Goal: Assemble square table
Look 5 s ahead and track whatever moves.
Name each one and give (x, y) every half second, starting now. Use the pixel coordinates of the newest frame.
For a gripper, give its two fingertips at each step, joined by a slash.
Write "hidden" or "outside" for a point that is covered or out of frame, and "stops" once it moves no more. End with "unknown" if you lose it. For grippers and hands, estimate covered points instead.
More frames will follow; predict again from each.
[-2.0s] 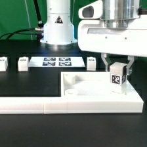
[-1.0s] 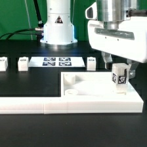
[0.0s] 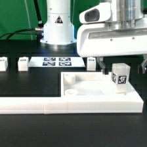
gripper: (109, 74)/(138, 73) (111, 75)/(134, 72) (113, 74)/(126, 73) (113, 73)/(125, 74) (114, 73)/(123, 76) (116, 73)/(123, 76) (110, 72)/(134, 76) (108, 73)/(136, 74) (109, 74)/(136, 72) (115, 74)/(127, 73) (114, 73)/(127, 74)

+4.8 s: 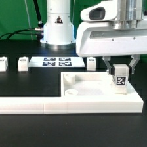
gripper: (114, 74)/(127, 73) (115, 73)/(127, 75) (118, 73)/(126, 76) (115, 72)/(129, 77) (109, 74)/(135, 77) (110, 75)/(138, 75) (108, 76)/(136, 74) (114, 76)/(127, 75) (114, 75)/(126, 76) (116, 75)/(125, 77) (117, 74)/(125, 78)

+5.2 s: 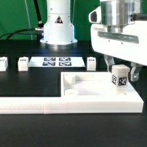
white table leg: (120, 81) (120, 81) (120, 81) (120, 81) (120, 81) (118, 81) (116, 81) stops
white square tabletop: (96, 87) (96, 87) (96, 87) (96, 87) (96, 87) (94, 87) (92, 86) stops
gripper: (114, 73)/(131, 79) (111, 73)/(139, 75) (109, 75)/(138, 74) (108, 76)/(135, 73) (115, 76)/(127, 74) (113, 75)/(126, 75) (110, 75)/(123, 76) (104, 73)/(132, 75) (105, 66)/(133, 65) (106, 64)/(134, 63) (101, 64)/(127, 62)

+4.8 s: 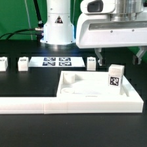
gripper: (105, 65)/(133, 63) (100, 65)/(125, 62) (98, 63)/(122, 61) (91, 60)/(113, 58) (88, 60)/(109, 58) (84, 59)/(104, 57) (83, 59)/(102, 58) (83, 59)/(101, 58) (82, 59)/(101, 58) (83, 60)/(101, 59) (82, 63)/(100, 62)

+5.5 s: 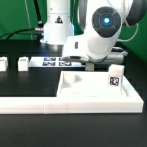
white table leg: (90, 64) (89, 64) (90, 57) (87, 54) (84, 53) (81, 52) (77, 52) (76, 55) (76, 63) (73, 64) (69, 67)
gripper: (85, 64)/(94, 64) (85, 64)/(93, 64) (85, 53)/(94, 53) (84, 56)/(92, 56) (79, 52)/(89, 51) (80, 52)/(90, 52) (70, 50)/(81, 50) (67, 54)/(78, 54) (69, 62)/(82, 63) (68, 63)/(80, 63) (61, 66)/(74, 67)

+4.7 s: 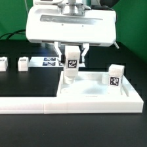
white table leg: (116, 81) (116, 81) (116, 81) (114, 80) (113, 80) (114, 79) stops
white square tabletop: (91, 86) (91, 86) (91, 86) (90, 86) (89, 85) stops
white table leg: (71, 64) (67, 70) (70, 73) (70, 75) (69, 77) (71, 77) stops
gripper: (64, 63)/(77, 63) (60, 69)/(72, 70) (63, 72)/(75, 72) (62, 74)/(75, 75) (62, 76)/(74, 77) (63, 77)/(76, 78) (56, 74)/(84, 76) (55, 66)/(84, 68) (56, 67)/(85, 68) (59, 72)/(87, 71) (58, 70)/(86, 68)

